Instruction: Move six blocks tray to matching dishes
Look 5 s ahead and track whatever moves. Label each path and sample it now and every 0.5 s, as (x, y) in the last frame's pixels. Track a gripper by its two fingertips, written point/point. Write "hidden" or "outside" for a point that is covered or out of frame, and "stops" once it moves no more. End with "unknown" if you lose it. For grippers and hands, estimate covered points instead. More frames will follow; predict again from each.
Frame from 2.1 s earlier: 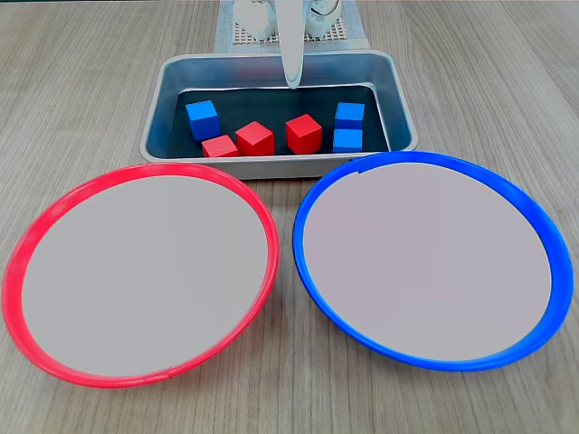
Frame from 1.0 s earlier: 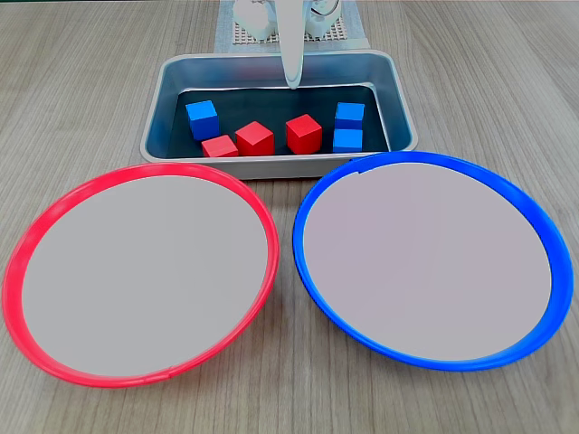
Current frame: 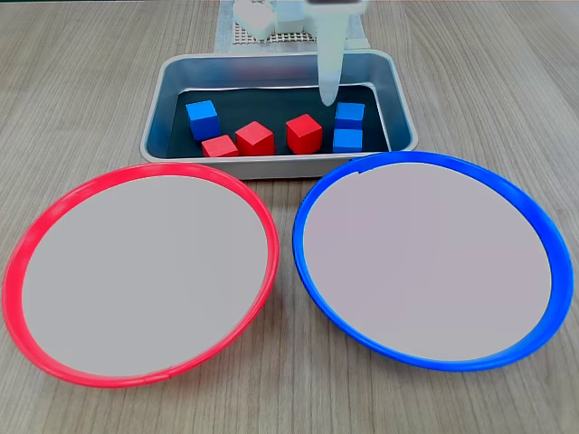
blue block: (349, 118) (356, 116) (388, 135) (408, 181) (407, 235) (407, 289) (407, 299) (406, 302) stops
blue block: (347, 145) (347, 145) (347, 145) (347, 145) (347, 145) (347, 145) (360, 111) (400, 142) (431, 264) stops
red block: (303, 135) (303, 135) (303, 135) (303, 135) (303, 135) (303, 135) (303, 135) (303, 135) (303, 135) (303, 135) (300, 109)
white robot gripper: (327, 104)/(327, 101) (343, 119)/(341, 104) (379, 147)/(372, 128) (384, 159)/(376, 140) (361, 157)/(357, 133) (338, 154)/(337, 126) (363, 127)/(355, 104) (411, 140)/(385, 108) (369, 154)/(346, 124) (301, 117)/(285, 97) (310, 120)/(285, 95)

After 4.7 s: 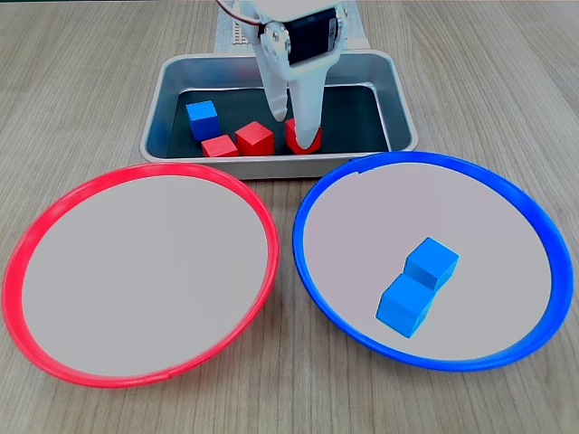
red block: (303, 135) (299, 92) (219, 206) (173, 273) stops
red block: (255, 142) (255, 142) (255, 142) (255, 142) (255, 142) (263, 114) (207, 172) (157, 265) (147, 307) stops
white robot gripper: (305, 147)/(280, 119) (313, 101)/(288, 79) (215, 184)/(213, 147) (189, 198)/(184, 162) (263, 136)/(223, 119) (281, 126)/(249, 107) (214, 187)/(208, 161) (167, 161)/(180, 141) (188, 105)/(206, 94) (189, 133)/(224, 119) (196, 152)/(235, 137)

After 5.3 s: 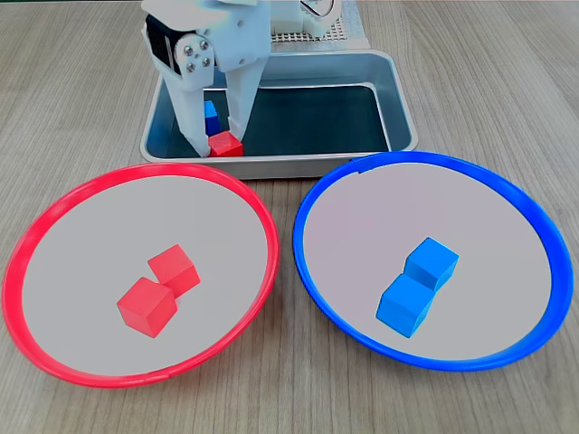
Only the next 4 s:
blue block: (404, 306) (404, 306) (404, 306) (404, 306) (404, 306) (404, 306) (412, 306) (417, 306) (417, 306)
blue block: (432, 264) (432, 264) (432, 264) (432, 264) (432, 264) (432, 264) (444, 274) (452, 280) (452, 280)
red block: (174, 271) (171, 268) (159, 254) stops
red block: (225, 149) (212, 120) (185, 307) stops
blue block: (203, 120) (203, 120) hidden (203, 120) (202, 116) (305, 125) (390, 215) (400, 270) (400, 270)
white robot gripper: (204, 156)/(237, 141) (193, 93)/(227, 78) (195, 145)/(210, 140) (191, 99)/(194, 94) (217, 118)/(203, 99) (329, 119)/(303, 106) (444, 108)/(408, 108) (366, 68)/(351, 72) (292, 71)/(292, 73)

